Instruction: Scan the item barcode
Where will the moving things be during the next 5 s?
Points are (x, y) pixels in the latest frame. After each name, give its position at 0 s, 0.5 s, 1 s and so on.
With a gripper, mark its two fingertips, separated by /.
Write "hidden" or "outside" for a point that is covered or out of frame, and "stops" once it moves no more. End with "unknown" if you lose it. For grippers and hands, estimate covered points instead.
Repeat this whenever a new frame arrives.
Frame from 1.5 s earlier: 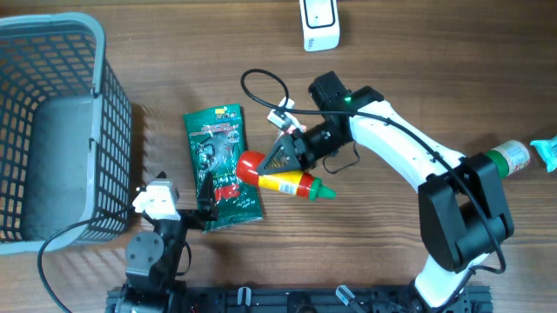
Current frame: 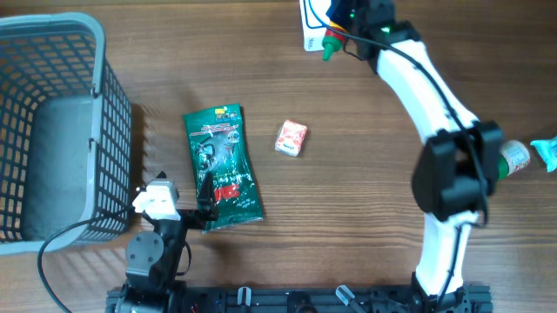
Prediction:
red sauce bottle with green cap: (337, 29) (337, 27) (410, 34) (515, 92) (535, 124) stops
robot's right gripper: outside/(354, 8) outside/(347, 2) (417, 1)/(436, 17) (547, 98)/outside outside (457, 15)/(486, 56) (295, 108)/(335, 123) (298, 130)/(317, 139) (294, 133)/(297, 134) (293, 134)/(296, 136) (284, 112)/(311, 112)

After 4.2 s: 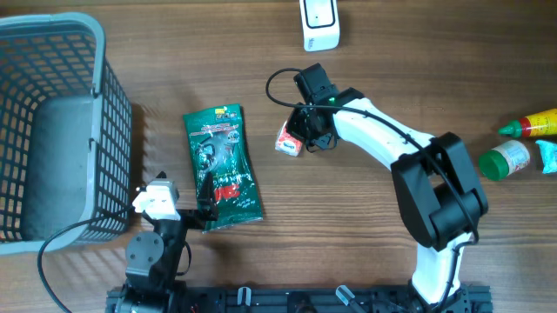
small red and white pack: (291, 137) (292, 140) (292, 141) (292, 142) (292, 143) (290, 147) (287, 150) (290, 162) (303, 186) (307, 206) (318, 204)
robot's right gripper: (294, 134)/(297, 136) (292, 132)/(300, 136) (279, 123)/(300, 112) (290, 133)/(296, 129) (306, 140)/(307, 140) (296, 120)/(317, 126) (288, 140)/(304, 140) (290, 159)/(291, 160) (315, 185)/(317, 186) (320, 218)/(321, 219) (316, 213)/(317, 214)

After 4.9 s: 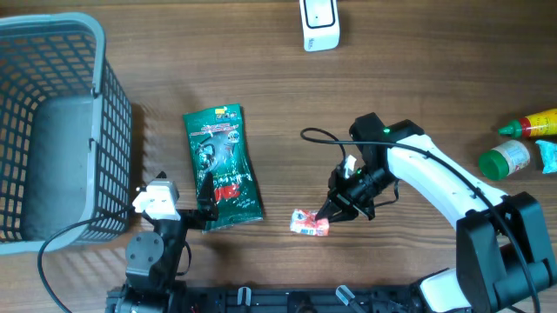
red sauce bottle with green cap: (535, 124) (535, 124) (535, 124) (535, 124) (535, 124) (535, 124) (538, 129) (543, 138) stops
small red and white pack: (309, 223) (352, 128) (360, 73) (344, 46) (329, 19) (402, 46) (492, 92) (513, 109) stops
green 3M gloves packet: (222, 167) (222, 167) (222, 167) (222, 167) (222, 167) (222, 167) (222, 167) (222, 167) (222, 167) (222, 167) (235, 165)
jar with green lid: (505, 160) (505, 160) (505, 160) (505, 160) (505, 160) (505, 160) (506, 163) (510, 168) stops
robot's right gripper: (319, 219)/(320, 220) (369, 142)/(370, 143) (360, 38)/(362, 38) (337, 13)/(339, 13) (328, 2)/(329, 2) (430, 25)/(431, 26) (521, 104)/(527, 121) (510, 13)/(525, 55) (276, 112)/(306, 112) (225, 154)/(249, 145) (234, 155)/(248, 150)

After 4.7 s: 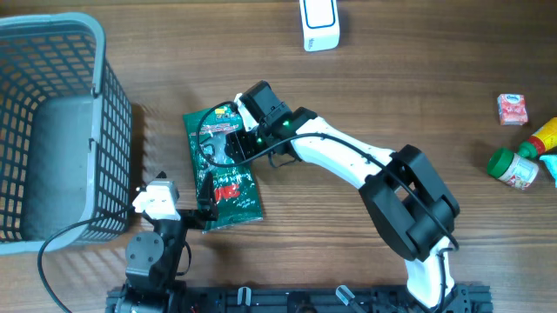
green 3M gloves packet: (222, 167) (244, 164) (265, 161) (298, 150) (313, 143) (313, 143) (324, 143) (324, 143) (324, 143) (324, 143) (318, 150)
robot's right gripper: (227, 151)/(250, 142) (234, 156)/(245, 152) (248, 158)/(248, 158) (325, 123)/(341, 122) (286, 128)/(307, 127) (272, 174)/(272, 173) (311, 177)/(330, 172) (292, 144)/(324, 130) (298, 148)/(329, 134) (294, 156)/(324, 141) (306, 145)/(306, 145)

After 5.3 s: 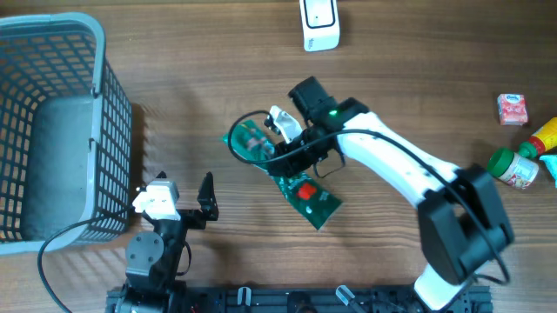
green 3M gloves packet: (283, 173) (268, 181) (259, 189) (266, 185) (280, 171) (292, 168) (295, 172) (300, 175) (306, 178) (287, 180) (264, 182)
robot's right gripper: (272, 171)/(272, 171) (252, 179)/(253, 179) (252, 184)/(252, 184) (251, 176)/(251, 176) (268, 168)/(268, 168) (281, 156)/(281, 156) (287, 158)/(292, 162) (290, 159)/(317, 163) (278, 189)/(315, 175) (288, 193)/(289, 193) (252, 189)/(252, 189)

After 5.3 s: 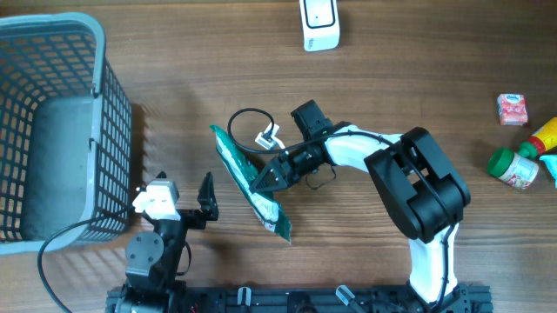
green 3M gloves packet: (252, 183) (265, 174) (262, 172) (254, 175) (258, 180) (332, 165) (324, 176) (303, 171) (285, 168) (272, 170) (264, 169)
robot's left gripper: (166, 173)/(209, 174) (166, 173)/(209, 174) (166, 173)/(209, 174) (166, 173)/(209, 174) (166, 173)/(209, 174) (166, 173)/(209, 174) (166, 173)/(209, 174) (166, 173)/(209, 174) (165, 171)/(208, 172) (188, 165)/(229, 179) (213, 169)/(246, 194)
robot's right gripper: (252, 190)/(252, 190) (273, 177)/(276, 178) (282, 157)/(296, 164) (253, 171)/(265, 176) (275, 176)/(275, 176) (341, 165)/(342, 165) (333, 175)/(333, 175) (312, 167)/(312, 167) (290, 160)/(290, 160) (276, 158)/(277, 158) (273, 164)/(274, 164)

